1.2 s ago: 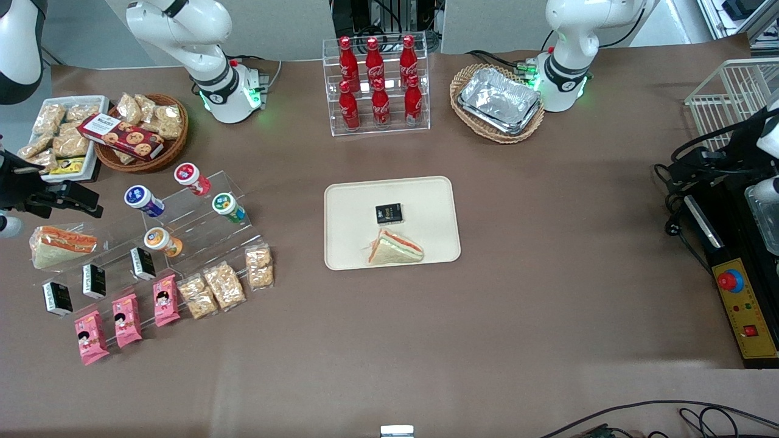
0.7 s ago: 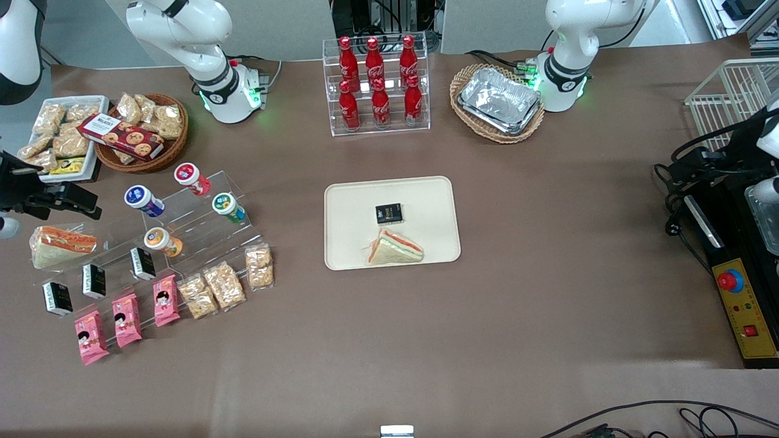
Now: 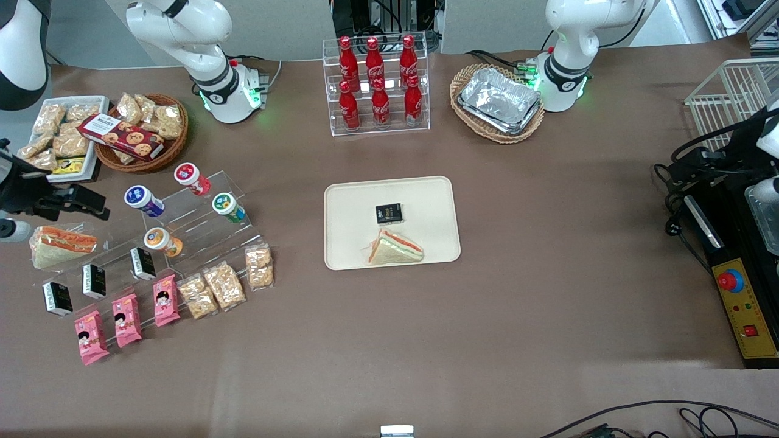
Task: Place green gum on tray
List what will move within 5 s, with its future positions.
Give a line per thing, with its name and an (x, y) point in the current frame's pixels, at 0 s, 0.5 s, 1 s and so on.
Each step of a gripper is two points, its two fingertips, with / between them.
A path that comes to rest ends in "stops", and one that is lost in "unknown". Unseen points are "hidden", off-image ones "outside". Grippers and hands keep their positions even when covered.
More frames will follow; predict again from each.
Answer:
green gum bottle: (228, 207) (228, 207) (228, 207) (228, 207) (228, 207) (228, 207) (228, 207) (218, 196) (207, 176) (240, 152) (321, 172)
gripper: (61, 217)/(107, 216) (127, 160)/(171, 157) (157, 136)/(199, 132) (170, 168)/(208, 164) (199, 196)/(233, 194) (210, 207)/(243, 205) (216, 208)/(241, 206) (219, 208)/(239, 207) (181, 169)/(205, 166) (229, 138)/(255, 136) (308, 169)/(331, 169)

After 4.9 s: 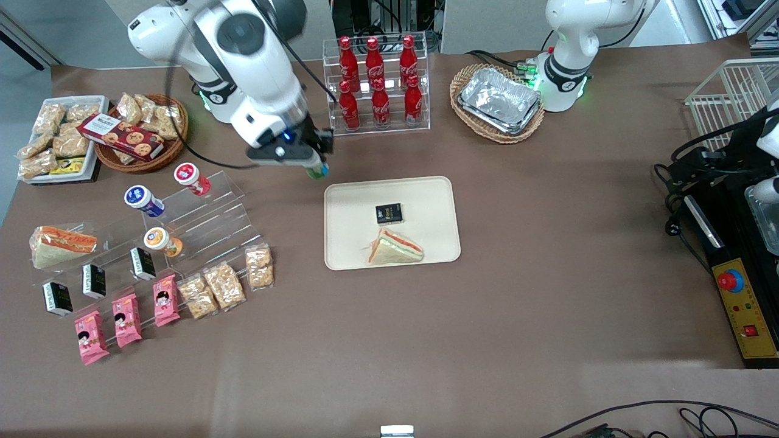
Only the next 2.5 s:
green gum bottle: (315, 164) (342, 200) (344, 209) stops
gripper: (300, 158)/(324, 158) (330, 198)/(350, 199) (336, 210)/(355, 210) (329, 209)/(359, 210) (292, 211)/(328, 213) (155, 226)/(196, 225)

